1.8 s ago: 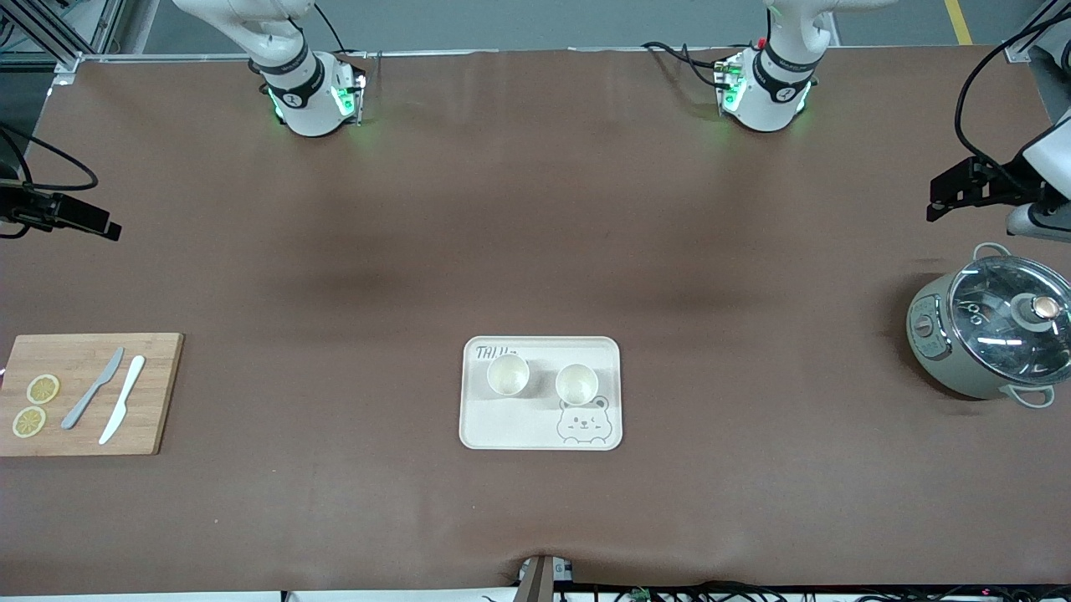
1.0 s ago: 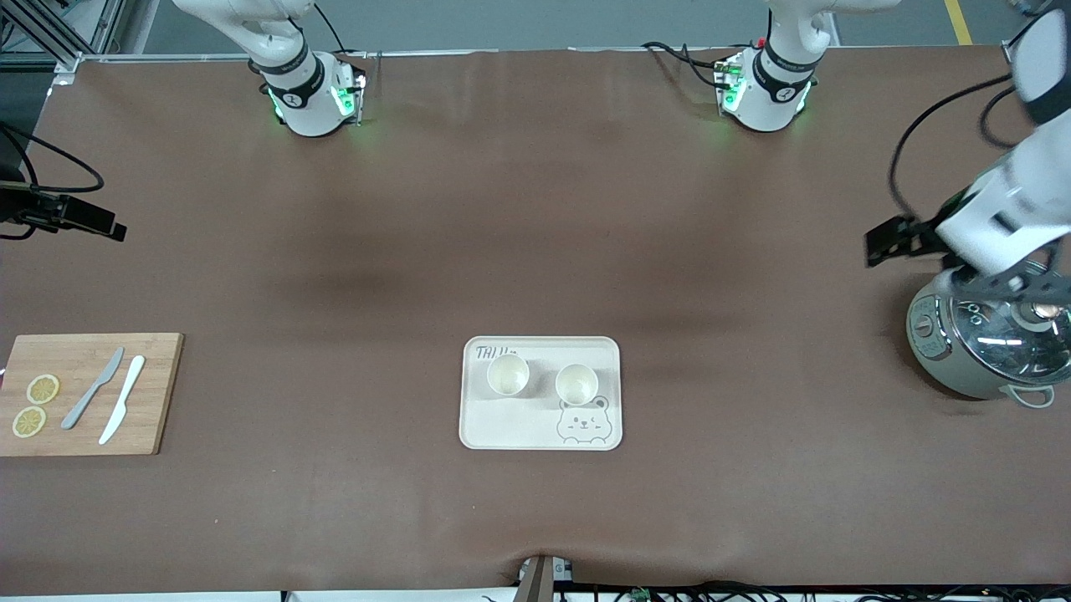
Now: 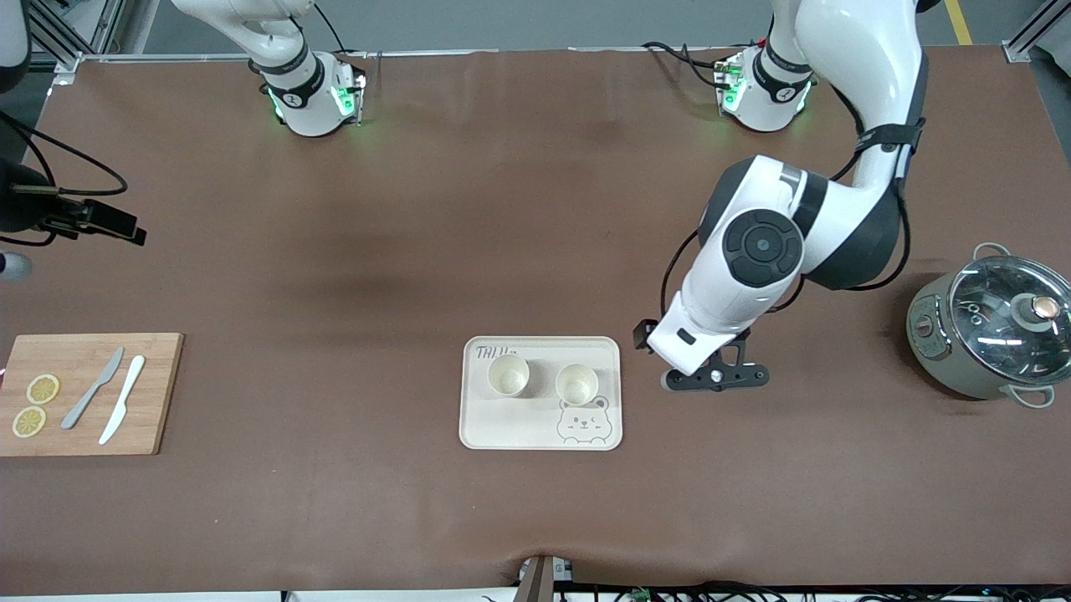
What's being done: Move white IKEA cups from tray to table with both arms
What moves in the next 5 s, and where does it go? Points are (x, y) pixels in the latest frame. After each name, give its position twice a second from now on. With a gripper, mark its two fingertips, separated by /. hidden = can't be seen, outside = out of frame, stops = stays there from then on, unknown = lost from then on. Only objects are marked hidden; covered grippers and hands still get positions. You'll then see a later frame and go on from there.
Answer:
white cup: (577, 385) (577, 385) (577, 385) (577, 385) (577, 385) (577, 385) (577, 385) (577, 385) (603, 379) (692, 348) (738, 312)
robot's left gripper: (652, 348)/(709, 345) (615, 369)/(666, 368) (599, 356)/(646, 355) (585, 356)/(632, 355) (577, 373)/(624, 372) (584, 386)/(631, 386) (583, 391)/(622, 389) (588, 388)/(594, 387) (614, 388)/(616, 387) (708, 348)/(710, 348) (797, 317)/(799, 317)
robot's right gripper: (81, 233)/(142, 239) (172, 290)/(229, 297) (295, 341)/(343, 355) (365, 360)/(408, 380) (410, 365)/(451, 386) (430, 367)/(471, 387) (453, 361)/(494, 378) (463, 362)/(503, 377) (471, 360)/(511, 375) stops

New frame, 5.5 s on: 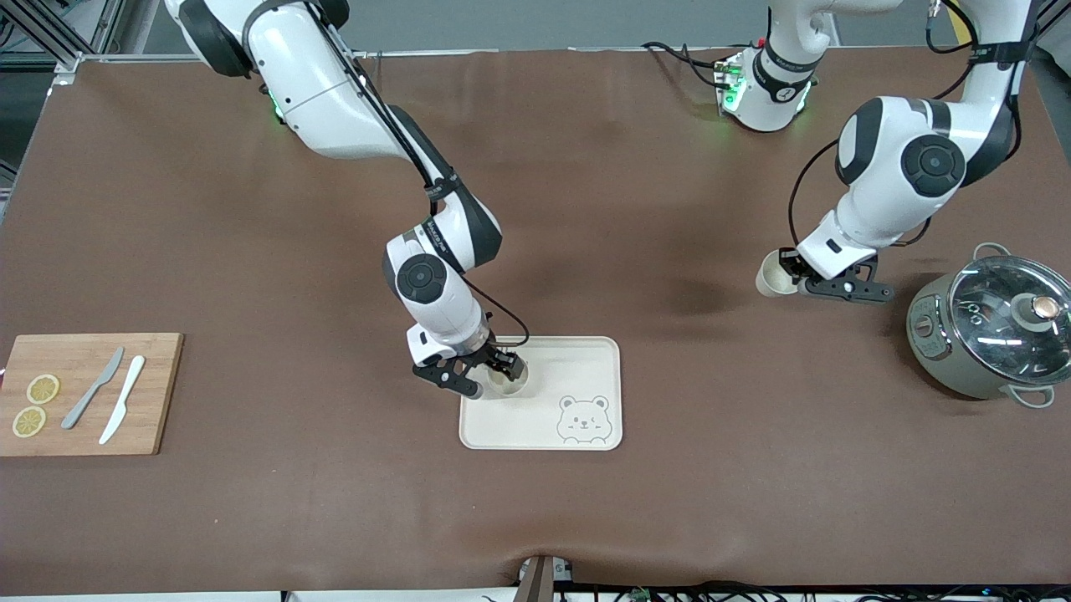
white cup: (509, 375) (509, 375) (509, 375) (502, 376) (485, 380) (467, 384) (436, 388) (349, 390) (277, 383) (260, 385) (250, 387)
robot's left gripper: (796, 280)/(798, 281) (783, 278)/(785, 278) (787, 286)/(788, 286) (784, 294)/(786, 294) (784, 295)/(786, 295) (780, 298)/(790, 300) (766, 291)/(806, 299) (783, 267)/(830, 279) (820, 302)/(876, 311) (820, 292)/(885, 303) (854, 243)/(929, 253)
robot's right gripper: (478, 364)/(513, 376) (489, 370)/(502, 375) (490, 371)/(501, 375) (493, 373)/(495, 374) (493, 374)/(494, 374) (481, 381)/(483, 382) (425, 386)/(428, 387) (336, 391)/(338, 391) (263, 386)/(265, 386) (223, 387)/(226, 387) (240, 393)/(242, 392)

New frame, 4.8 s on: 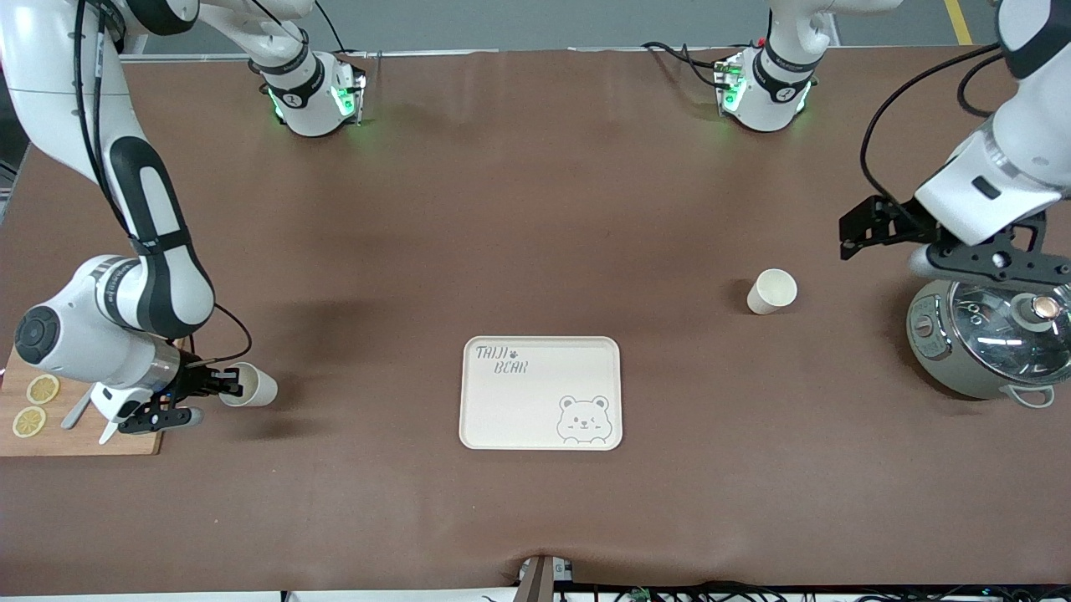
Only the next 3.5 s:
robot's left gripper: (844, 255)/(916, 265) (866, 229)/(942, 235) (874, 229)/(951, 237) (873, 224)/(949, 236) (872, 223)/(947, 234) (873, 223)/(948, 234) (882, 227)/(957, 237) (883, 227)/(958, 237)
robot's right gripper: (237, 392)/(239, 392) (241, 396)/(243, 395) (242, 398)/(244, 398) (242, 399)/(244, 398) (236, 400)/(249, 398) (218, 401)/(259, 394) (208, 401)/(251, 392) (150, 366)/(200, 358)

